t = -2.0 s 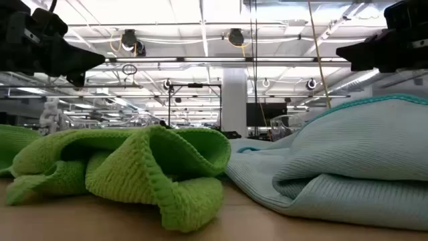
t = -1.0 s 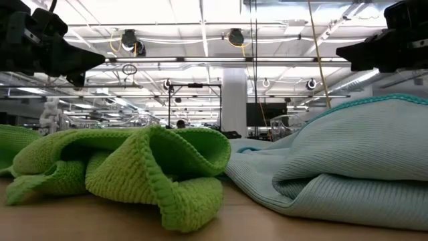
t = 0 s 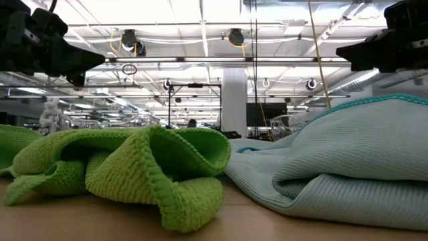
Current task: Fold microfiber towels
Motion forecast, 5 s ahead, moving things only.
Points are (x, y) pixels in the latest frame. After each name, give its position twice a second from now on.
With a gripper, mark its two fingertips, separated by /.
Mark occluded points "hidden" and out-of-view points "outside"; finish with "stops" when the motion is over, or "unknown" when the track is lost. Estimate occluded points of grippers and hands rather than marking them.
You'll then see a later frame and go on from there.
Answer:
robot's left gripper: (105, 61)/(104, 60) (105, 61)/(104, 60) (105, 61)/(104, 60) (105, 61)/(104, 60) (105, 60)/(104, 59) (105, 60)/(105, 59) (100, 17)/(99, 15) outside outside outside outside
robot's right gripper: (338, 64)/(338, 64) (338, 64)/(338, 64) (338, 64)/(338, 64) (338, 64)/(338, 64) (338, 64)/(338, 64) (338, 64)/(338, 64) (337, 56)/(337, 56) (337, 52)/(337, 52) (337, 51)/(337, 51) (336, 41)/(336, 41) (332, 18)/(332, 18)

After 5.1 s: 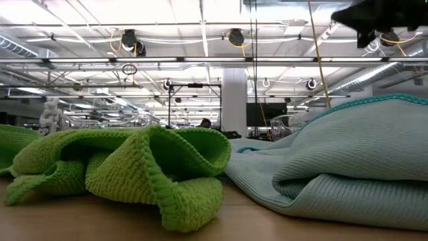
light blue towel with teal edging: (231, 147) (231, 147) (231, 147) (231, 147) (231, 147) (231, 147) (231, 147) (215, 136) (209, 120) (203, 115) (196, 110)
robot's left gripper: outside (114, 3)/(113, 2) (155, 48)/(151, 45) (200, 113)/(192, 116) (208, 150)/(203, 157) (207, 156)/(201, 163) (204, 163)/(204, 164) (202, 108)/(201, 108) (195, 69)/(195, 69) (187, 43)/(187, 43) (181, 41)/(181, 41)
robot's right gripper: (331, 11)/(331, 11) outside (307, 24)/(307, 24) (310, 51)/(310, 51) (308, 59)/(308, 59) (304, 54)/(304, 54) (303, 52)/(303, 52) (290, 53)/(290, 53) (265, 80)/(265, 82) (258, 107)/(264, 107) (271, 126)/(281, 134)

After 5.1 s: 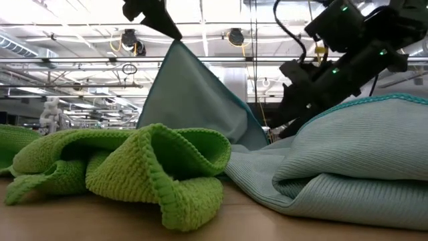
light blue towel with teal edging: (195, 109) (195, 109) (191, 108) (190, 106) (184, 94) (190, 73) (209, 51) (200, 36) (195, 27) (201, 39) (208, 50)
robot's left gripper: (181, 40)/(181, 40) (182, 39)/(182, 39) (181, 40)/(181, 40) (178, 35)/(178, 35) outside outside outside outside outside outside outside
robot's right gripper: (270, 127)/(281, 136) (271, 136)/(284, 148) (259, 156)/(273, 166) (269, 157)/(270, 158) (271, 90)/(271, 91) outside outside outside outside outside (300, 5)/(300, 5)

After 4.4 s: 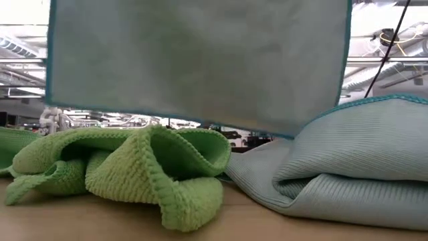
light blue towel with teal edging: (199, 37) (207, 47) (214, 58) (213, 69) (209, 81) (206, 92) (206, 106) (207, 119) (209, 123) (211, 125) (224, 134)
robot's left gripper: outside outside outside outside outside (126, 7)/(126, 7) (131, 42)/(131, 42) (122, 62)/(122, 62) (112, 68)/(112, 68) (109, 69)/(109, 69) (109, 70)/(108, 71)
robot's right gripper: outside outside (308, 8)/(308, 8) outside outside (300, 21)/(300, 21) (300, 60)/(300, 60) (308, 71)/(308, 71) (320, 85)/(320, 85) (333, 102)/(333, 103) (333, 104)/(329, 107)

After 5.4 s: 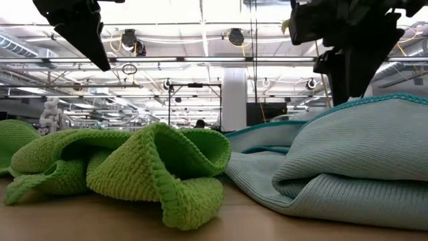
light blue towel with teal edging: (241, 142) (241, 142) (241, 143) (241, 143) (247, 139) (257, 130) (258, 124) (260, 123) stops
robot's left gripper: (110, 70)/(109, 71) (127, 65)/(127, 65) (136, 57)/(139, 56) (138, 55)/(143, 54) (170, 42)/(174, 40) (249, 61)/(268, 66) (266, 85)/(290, 92) (273, 102)/(275, 103) (276, 103)/(276, 103) (268, 108)/(268, 108) (269, 105)/(270, 105)
robot's right gripper: (351, 98)/(340, 106) (368, 131)/(350, 126) (343, 144)/(327, 133) (339, 144)/(329, 138) (320, 139)/(320, 139) (288, 79)/(288, 79) (283, 78)/(283, 78) (279, 74)/(279, 74) (309, 84)/(301, 84) (311, 94)/(304, 92) (289, 80)/(288, 82)

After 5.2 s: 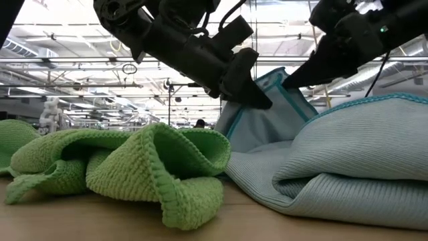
robot's left gripper: (270, 105)/(270, 105) (269, 105)/(270, 105) (269, 107)/(272, 107) (263, 115)/(268, 116) (266, 117)/(272, 118) (275, 101)/(281, 102) (275, 105)/(278, 106) (274, 108)/(279, 110) (278, 115)/(278, 116) (281, 113)/(281, 113) (283, 113)/(284, 113)
robot's right gripper: (284, 84)/(284, 87) (274, 79)/(274, 81) (274, 80)/(274, 80) (276, 71)/(276, 71) (276, 69)/(276, 69) (276, 69)/(276, 69) (274, 64)/(274, 64) (273, 62)/(273, 62) (272, 62)/(272, 62) (272, 58)/(272, 59) (278, 44)/(277, 54)

